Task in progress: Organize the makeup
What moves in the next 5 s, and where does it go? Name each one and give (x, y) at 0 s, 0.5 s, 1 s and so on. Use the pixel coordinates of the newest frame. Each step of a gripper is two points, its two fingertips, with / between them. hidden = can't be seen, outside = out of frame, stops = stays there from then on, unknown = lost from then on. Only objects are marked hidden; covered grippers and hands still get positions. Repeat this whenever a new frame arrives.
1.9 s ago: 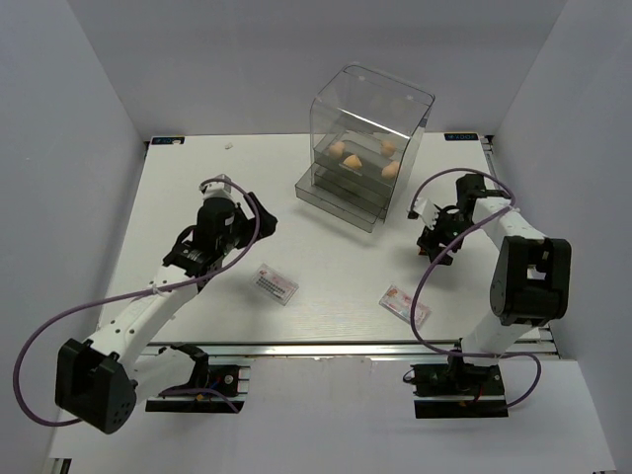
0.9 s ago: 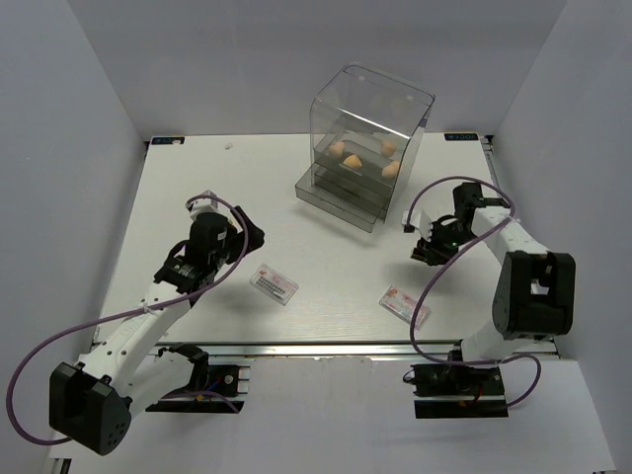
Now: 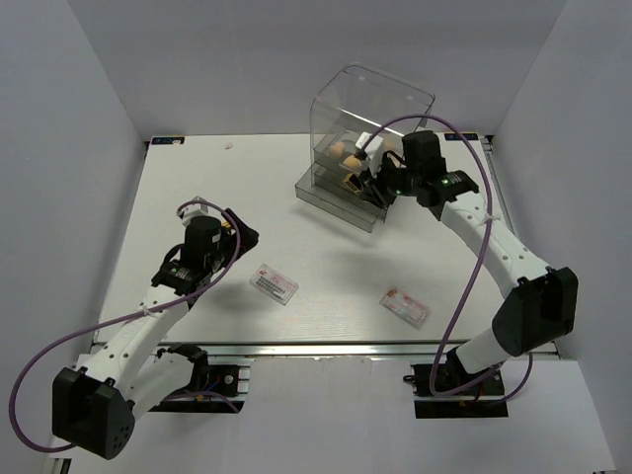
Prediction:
black and gold lipstick: (357, 187) (353, 188) (352, 201) (352, 206) stops
black and gold lipstick: (224, 228) (224, 228) (224, 228) (224, 228) (224, 228) (225, 227) (227, 224) (275, 208) (325, 190) stops
robot's left gripper: (231, 250)/(255, 233) (229, 249)/(253, 231) (228, 251)/(251, 231) (217, 250)/(231, 222) (217, 250)/(220, 221) (220, 233)/(219, 211) (223, 229)/(223, 220) (266, 211)/(268, 204) (320, 188)/(324, 182) (330, 182)/(338, 168) (305, 178)/(320, 162)
robot's right gripper: (358, 196)/(362, 189) (350, 191)/(356, 185) (350, 204)/(363, 190) (343, 203)/(348, 192) (350, 225)/(361, 197) (365, 222)/(378, 196) (370, 217)/(385, 192) (383, 208)/(388, 201) (389, 208)/(391, 205) (390, 213)/(394, 208) (387, 251)/(397, 234)

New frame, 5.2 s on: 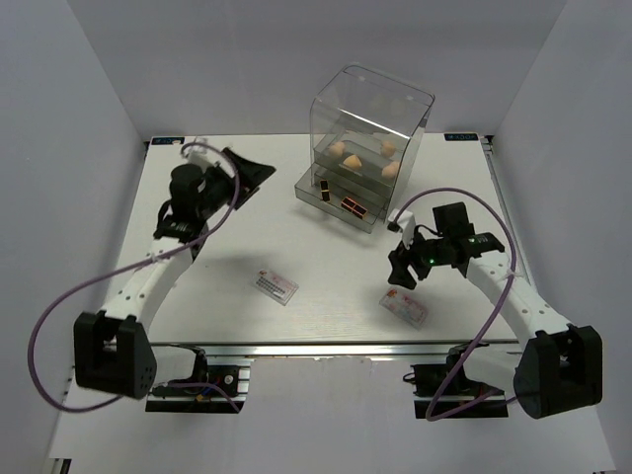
clear organizer drawer: (344, 195) (344, 195) (346, 191) (354, 180) (359, 171) stops
robot's left gripper: (260, 186)/(274, 169) (264, 214)/(264, 214) (262, 226)/(263, 225) (260, 228)/(267, 216) (263, 229)/(270, 216) (285, 233)/(293, 220) (329, 211)/(331, 208) (345, 200)/(347, 193) (348, 195)/(349, 189) stops
robot's right gripper: (389, 280)/(399, 262) (360, 262)/(360, 262) (349, 222)/(350, 221) (346, 225)/(358, 205) (341, 212)/(354, 191) (343, 213)/(359, 190) (378, 184)/(379, 183) (402, 204)/(405, 200) (404, 205)/(408, 200) (404, 207)/(409, 202) (405, 210)/(409, 206)

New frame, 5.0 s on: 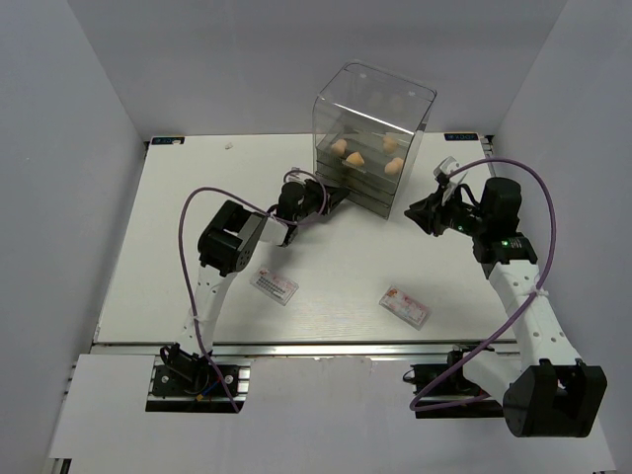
clear organizer drawer: (357, 184) (350, 195) (346, 202) stops
pink eyelash case: (405, 306) (405, 306) (405, 306) (405, 306) (405, 306) (405, 306) (393, 289) (361, 237) (344, 199) (347, 204) (351, 210)
robot's left gripper: (347, 191)/(347, 191) (335, 208)/(335, 207) (329, 223)/(334, 207) (316, 208)/(331, 193) (261, 212)/(286, 200) (240, 237)/(266, 224) (237, 251)/(262, 237) (233, 257)/(257, 241) (233, 265)/(257, 248) (234, 266)/(258, 250) (236, 272)/(258, 254)
robot's right gripper: (405, 211)/(409, 206) (400, 230)/(408, 219) (396, 265)/(410, 248) (390, 293)/(408, 272) (389, 307)/(404, 283) (394, 317)/(407, 294) (395, 314)/(402, 293) (347, 233)/(356, 212) (338, 198)/(353, 181) (342, 201)/(357, 185) (339, 208)/(358, 186)

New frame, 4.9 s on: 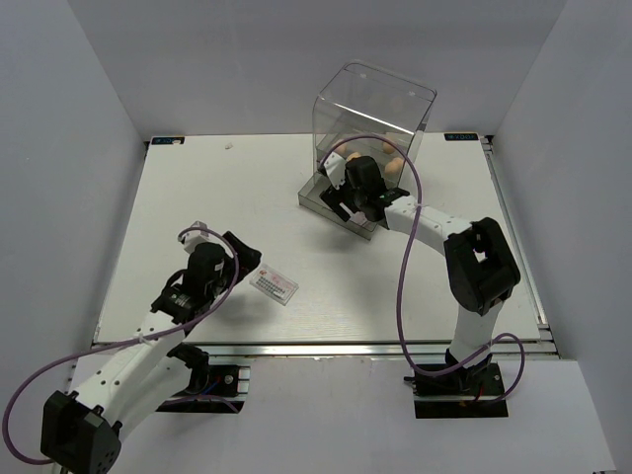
case of black eyelashes: (275, 284) (275, 284) (275, 284) (275, 284) (275, 284) (277, 284) (286, 276) (310, 250) (337, 207) (339, 197) (345, 204)
robot's left gripper: (235, 271)/(258, 253) (244, 273)/(256, 262) (241, 283)/(262, 264) (242, 293)/(267, 275) (252, 283)/(277, 266) (257, 280)/(282, 266) (259, 280)/(281, 270) (291, 253)/(310, 239) (329, 201)/(345, 185) (325, 198)/(340, 181) (325, 196)/(341, 177)
robot's right gripper: (339, 206)/(358, 185) (341, 204)/(341, 204) (342, 239)/(354, 213) (352, 238)/(367, 216) (359, 238)/(375, 217) (362, 236)/(379, 216) (364, 236)/(381, 217) (373, 229)/(390, 212) (391, 214)/(392, 213) stops

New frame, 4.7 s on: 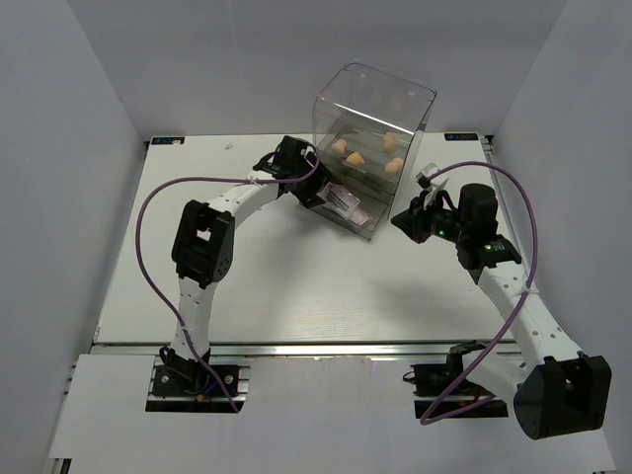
clear organizer drawer: (346, 202) (346, 202) (346, 202) (346, 202) (346, 202) (349, 197) (355, 187) (358, 183) stops
robot's left gripper: (325, 200)/(340, 183) (325, 197)/(343, 175) (325, 195)/(343, 173) (283, 198)/(305, 181) (242, 213)/(265, 202) (237, 241)/(259, 229) (237, 243)/(259, 230) (237, 243)/(258, 230) (237, 243)/(258, 230) (242, 235)/(262, 224) (247, 228)/(267, 219)
robot's right gripper: (392, 219)/(393, 218) (392, 220)/(393, 219) (385, 231)/(390, 225) (366, 250)/(366, 250) (338, 235)/(338, 235) (330, 227)/(330, 227) (334, 221)/(342, 209) (340, 218)/(353, 195) (340, 218)/(353, 195) (329, 209)/(347, 186) (363, 201)/(388, 185)

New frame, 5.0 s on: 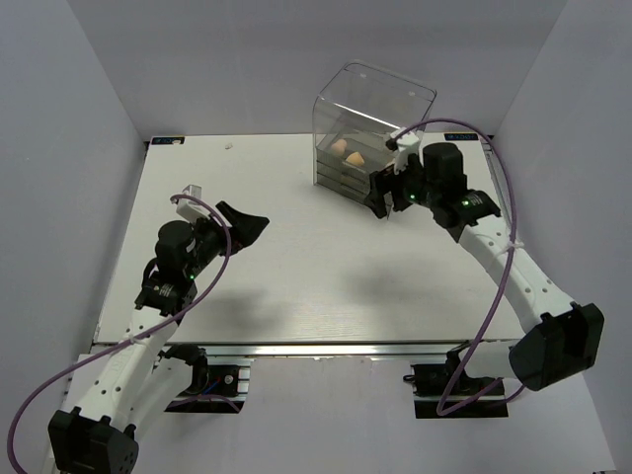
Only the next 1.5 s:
robot's right gripper: (363, 201)/(388, 185) (401, 207)/(429, 202) (415, 211)/(445, 209) (419, 212)/(449, 209)

